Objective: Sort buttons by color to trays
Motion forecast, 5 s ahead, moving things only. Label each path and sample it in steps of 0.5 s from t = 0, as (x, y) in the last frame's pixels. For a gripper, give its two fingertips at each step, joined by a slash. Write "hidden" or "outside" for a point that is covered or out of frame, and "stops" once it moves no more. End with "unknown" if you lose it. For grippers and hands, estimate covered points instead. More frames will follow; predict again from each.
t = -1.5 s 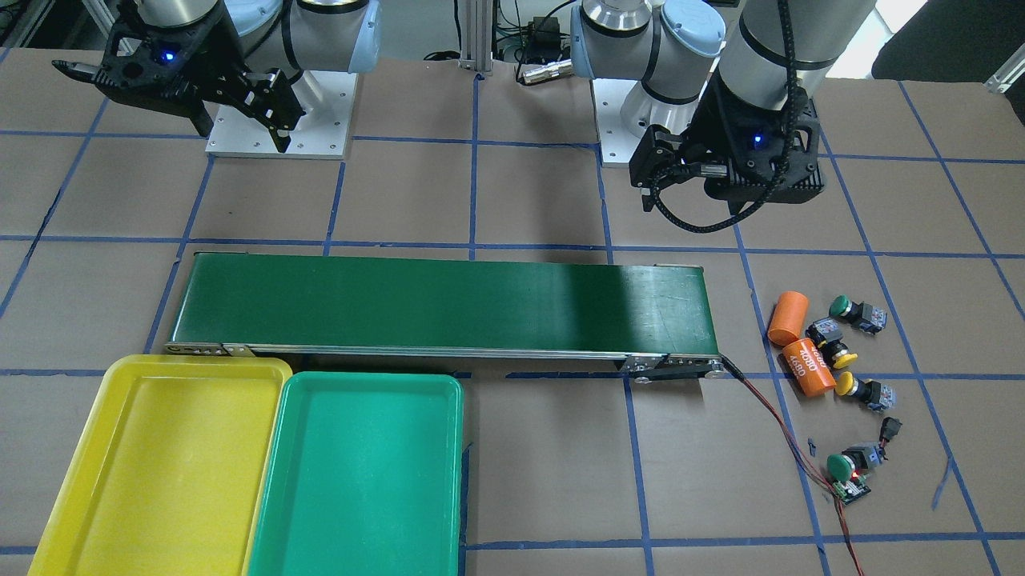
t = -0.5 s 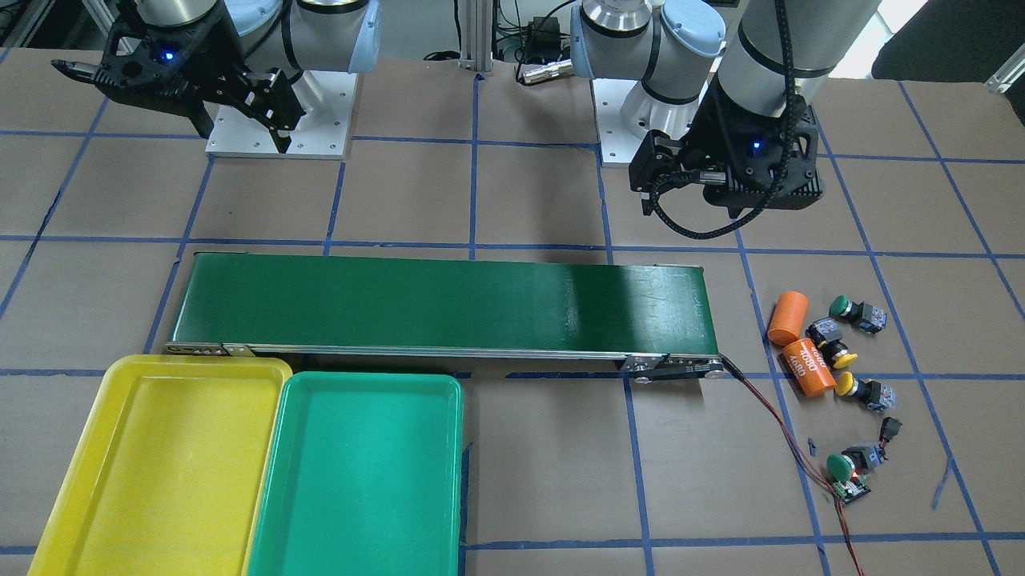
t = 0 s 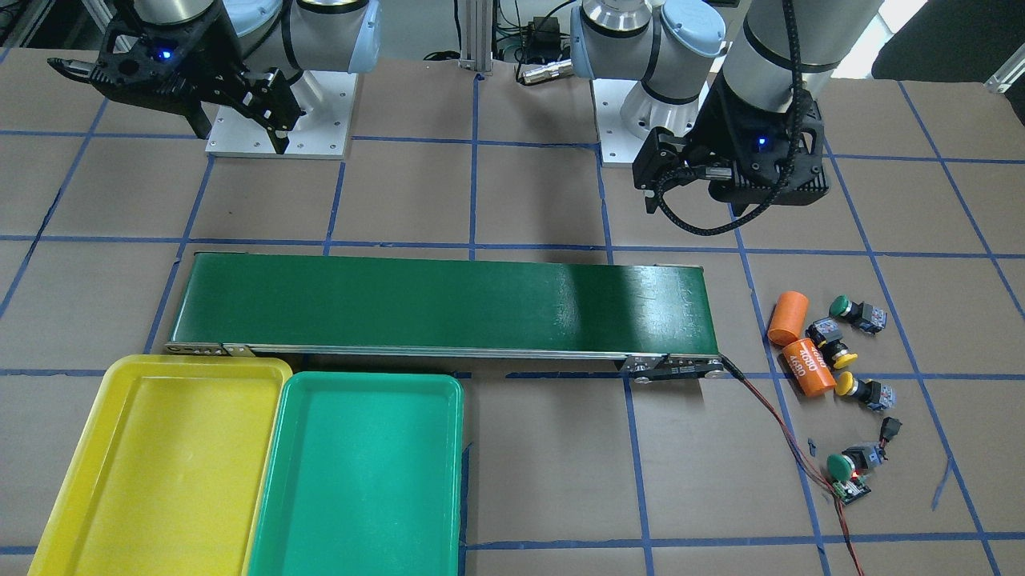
plain orange cylinder: (786, 317) (786, 317) (786, 317) (786, 317) (786, 318) (786, 318) (785, 320) (783, 322) (783, 321) (775, 312) (721, 306)
orange cylinder with white print: (807, 366) (807, 366) (807, 366) (807, 366) (807, 366) (807, 366) (800, 369) (790, 372) (781, 375) stops
robot's left gripper: (730, 211)/(652, 208) (731, 208)/(653, 205) (740, 204)/(663, 203) (792, 248)/(719, 248) (830, 313)/(767, 304) (830, 326)/(775, 309) (812, 327)/(767, 308) (799, 328)/(766, 312) (796, 326)/(769, 311) (794, 323)/(767, 303) (725, 333)/(705, 306)

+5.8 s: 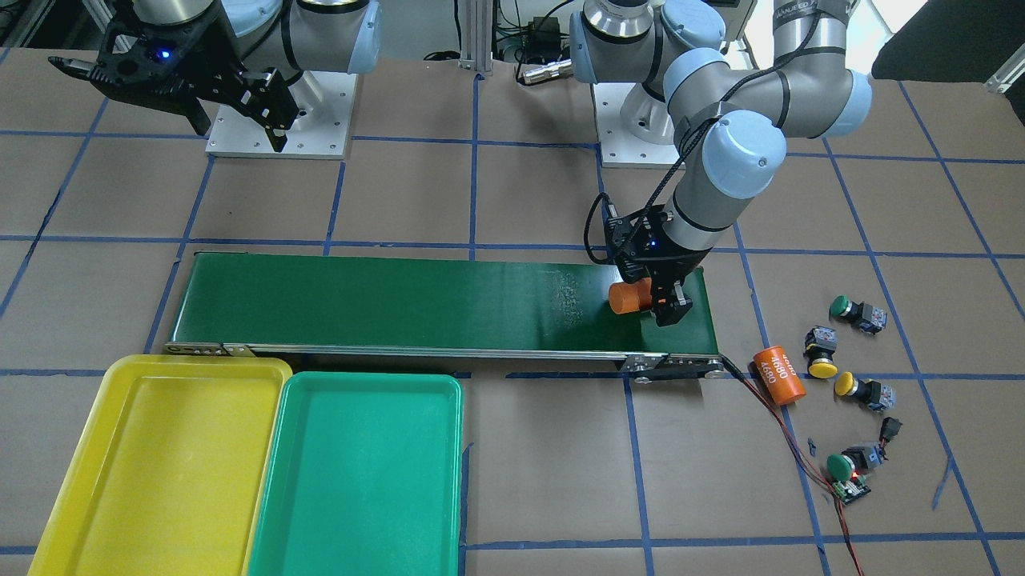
plain orange cylinder: (637, 296) (628, 299) (617, 299) (606, 296) (595, 296) (584, 296) (573, 296) (562, 296) (551, 296) (541, 296) (531, 296)
orange cylinder with white print: (778, 376) (778, 376) (778, 376) (778, 376) (778, 376) (776, 375) (768, 364) (759, 352) (749, 340) (685, 318) (639, 304)
robot's left gripper: (643, 312)/(631, 284) (652, 315)/(633, 275) (723, 329)/(691, 294) (788, 344)/(745, 318) (795, 353)/(747, 350) (787, 355)/(742, 360) (778, 361)/(747, 365) (789, 359)/(761, 356) (763, 343)/(737, 324) (675, 325)/(661, 298) (625, 315)/(612, 271)

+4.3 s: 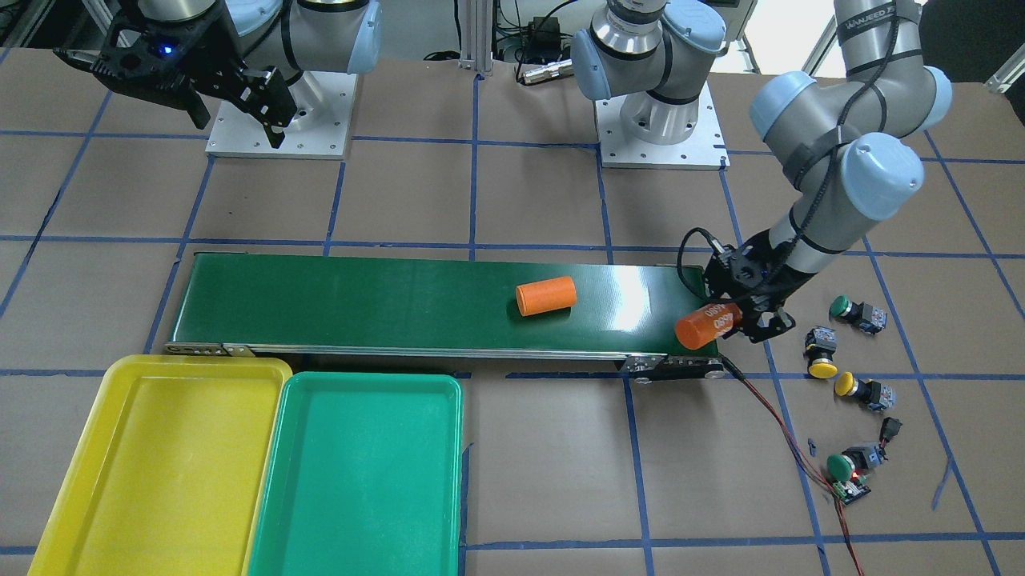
plain orange cylinder: (546, 296) (536, 296) (525, 296) (514, 296) (503, 296) (491, 296) (480, 296) (469, 296) (458, 295) (447, 294) (436, 294)
orange cylinder with white print: (708, 325) (661, 311) (615, 296) (587, 290) (576, 290) (565, 290) (554, 290) (543, 290) (533, 290) (522, 290) (511, 290)
robot's left gripper: (723, 335)/(704, 310) (636, 314)/(626, 285) (628, 318)/(612, 268) (704, 339)/(672, 292) (830, 339)/(782, 301) (876, 319)/(828, 287) (870, 320)/(829, 286) (869, 324)/(828, 288) (870, 338)/(830, 300) (885, 345)/(842, 307) (883, 350)/(841, 312)

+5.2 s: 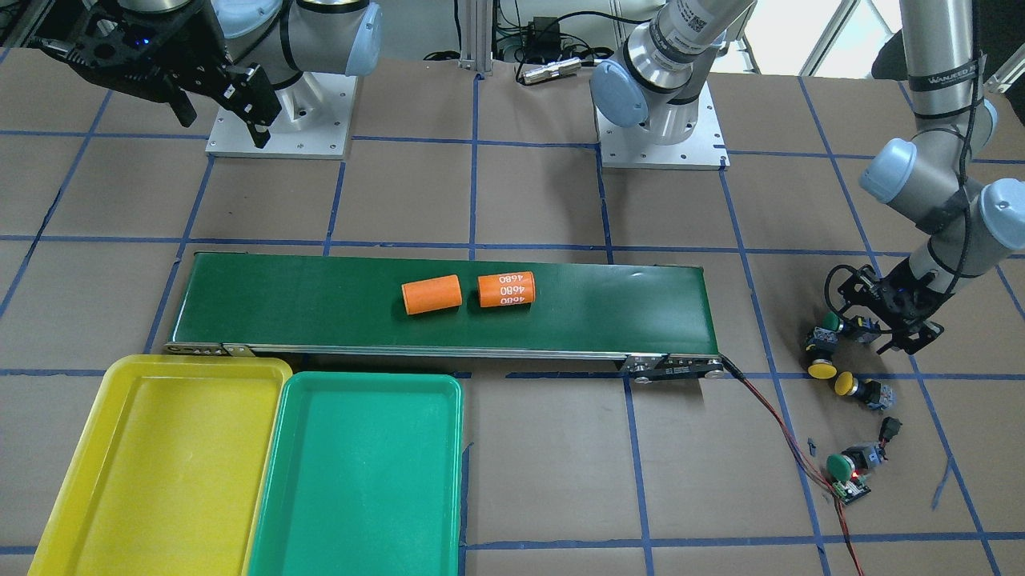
plain orange cylinder: (431, 294) (420, 294) (410, 294) (399, 294) (386, 293) (376, 293) (368, 293) (359, 293) (347, 293) (336, 293) (324, 293)
orange cylinder with white print: (506, 290) (496, 290) (485, 290) (474, 289) (463, 288) (453, 291) (445, 295) (436, 299) (423, 297) (411, 296) (401, 296)
green push button: (852, 326) (831, 323) (810, 319) (760, 311) (625, 289) (563, 282) (549, 284) (535, 286) (523, 286) (512, 286) (502, 285)
robot's left gripper: (878, 350)/(839, 315) (866, 342)/(845, 322) (860, 331)/(841, 308) (740, 341)/(730, 314) (595, 310)/(592, 284) (576, 304)/(563, 267) (699, 333)/(657, 288) (840, 335)/(782, 303) (896, 355)/(839, 328) (891, 380)/(837, 353) (882, 385)/(830, 364)
robot's right gripper: (264, 144)/(196, 123) (262, 144)/(194, 123) (261, 144)/(193, 122) (262, 144)/(194, 122) (263, 144)/(195, 122) (258, 143)/(190, 120) (256, 152)/(204, 114) (254, 156)/(214, 111) (263, 156)/(230, 109) (294, 163)/(275, 114) (321, 179)/(308, 131)

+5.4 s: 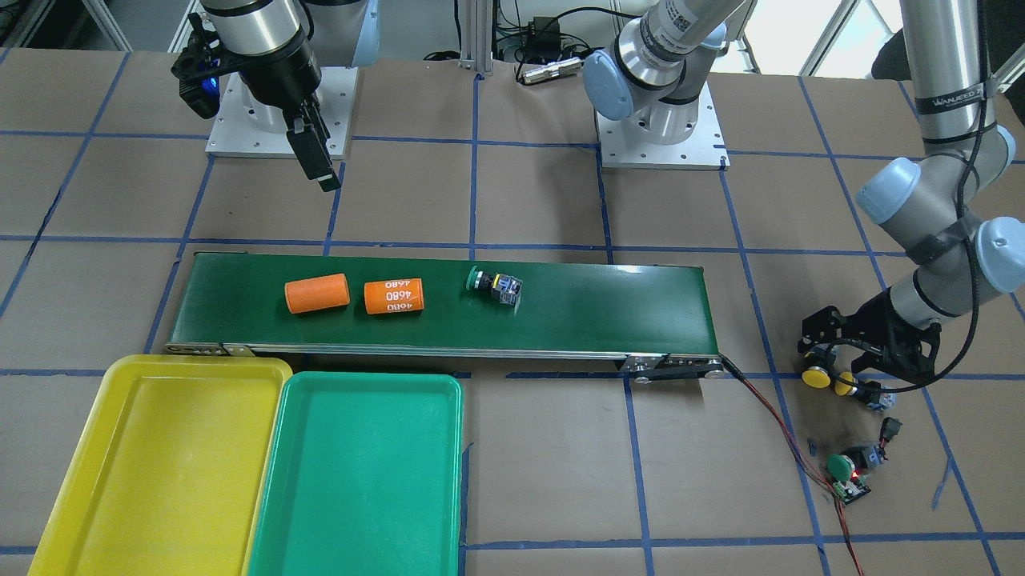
plain orange cylinder: (317, 293) (307, 293) (296, 293) (285, 293) (276, 292) (266, 292) (257, 291) (246, 291) (236, 291) (225, 290) (215, 290)
orange cylinder with white print: (394, 296) (383, 295) (373, 295) (362, 294) (353, 294) (343, 294) (334, 294) (324, 293) (314, 293) (302, 293) (293, 293)
green push button: (495, 285) (485, 285) (475, 285) (465, 285) (455, 285) (446, 286) (436, 286) (427, 286) (420, 288) (411, 296) (385, 312)
yellow push button: (818, 363) (800, 347) (782, 330) (764, 314) (704, 307) (643, 300) (583, 293) (570, 293) (561, 293) (551, 293) (541, 293)
robot's left gripper: (849, 368)/(801, 350) (833, 364)/(798, 350) (827, 352)/(805, 341) (772, 320)/(752, 302) (665, 304)/(655, 281) (606, 289)/(602, 263) (668, 311)/(645, 259) (797, 347)/(753, 301) (868, 394)/(824, 345) (880, 395)/(843, 347) (873, 401)/(843, 359)
robot's right gripper: (334, 188)/(325, 140) (350, 208)/(346, 158) (359, 238)/(357, 186) (373, 241)/(369, 190) (408, 256)/(403, 205) (418, 278)/(414, 228) (433, 300)/(431, 251) (435, 308)/(434, 260) (434, 298)/(433, 277) (425, 298)/(421, 281) (402, 312)/(389, 297)

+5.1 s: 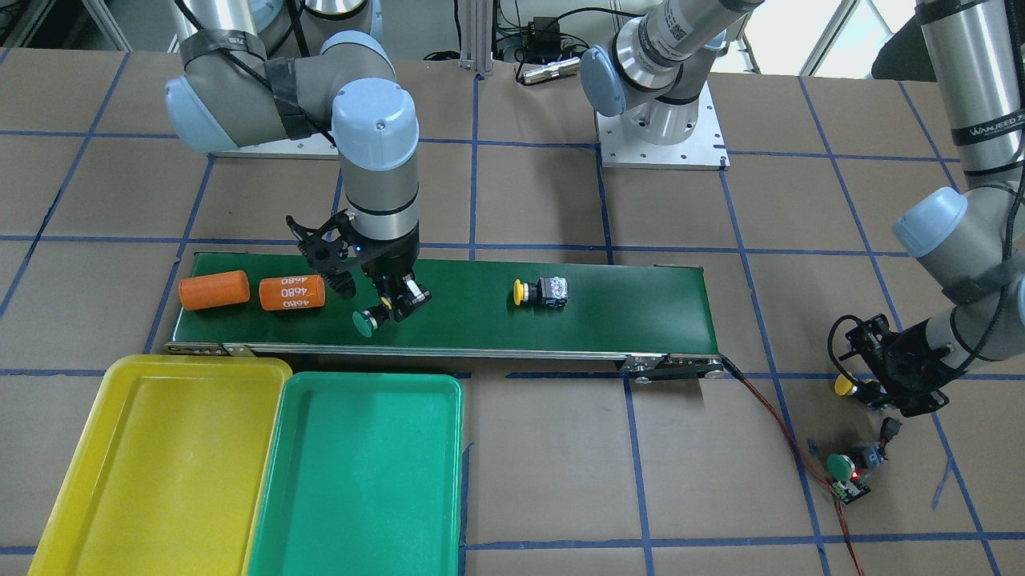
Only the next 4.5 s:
plain orange cylinder: (213, 290) (201, 289) (188, 290) (153, 314) (118, 338) (112, 338) (111, 334) (109, 329) (106, 323) (104, 318)
orange cylinder with white print: (292, 293) (278, 292) (265, 291) (253, 291) (242, 291) (231, 291) (220, 290) (210, 289) (200, 289) (192, 288)
green push button: (381, 315) (364, 352) (347, 388) (340, 420) (332, 452) stops
yellow push button: (540, 293) (529, 292) (518, 291) (508, 291) (498, 291) (487, 291) (476, 291) (465, 291) (455, 290) (447, 290)
robot's left gripper: (874, 402)/(844, 361) (871, 412)/(843, 366) (860, 410)/(835, 367) (852, 395)/(839, 374) (821, 354)/(819, 351) (810, 343)/(805, 334) (888, 376)/(850, 345) (893, 391)/(840, 376) (872, 393)/(830, 386) (852, 390)/(845, 389)
robot's right gripper: (396, 317)/(382, 303) (377, 348)/(359, 336) (366, 374)/(344, 368) (336, 423)/(315, 417) (341, 432)/(317, 426) (358, 428)/(298, 412) (361, 381)/(306, 354) (376, 335)/(346, 289) (401, 306)/(384, 256) (417, 297)/(404, 247)

